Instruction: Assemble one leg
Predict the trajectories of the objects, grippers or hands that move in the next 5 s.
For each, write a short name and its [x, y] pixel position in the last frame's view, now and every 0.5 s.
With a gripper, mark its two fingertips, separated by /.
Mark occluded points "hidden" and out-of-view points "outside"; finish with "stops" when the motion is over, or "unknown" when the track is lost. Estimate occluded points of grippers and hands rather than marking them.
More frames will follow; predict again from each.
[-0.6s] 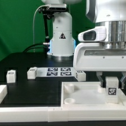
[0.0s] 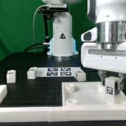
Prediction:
white table leg with tags: [113, 90] [113, 90] [113, 90] [113, 90] [113, 90] [112, 90] [111, 90] [105, 88] [96, 87] [91, 86] [92, 86]
white square tabletop: [94, 97] [94, 97] [94, 96] [94, 96] [94, 96] [92, 96] [89, 95] [85, 94] [80, 91] [79, 91] [79, 91]
robot gripper: [104, 86]/[120, 90] [107, 85]/[118, 90] [106, 84]/[120, 90] [102, 83]/[125, 87] [98, 85]/[125, 86] [100, 86]/[124, 85] [104, 86]/[119, 87] [98, 83]/[113, 86] [89, 81]/[102, 86] [84, 79]/[98, 87] [82, 78]/[100, 88]

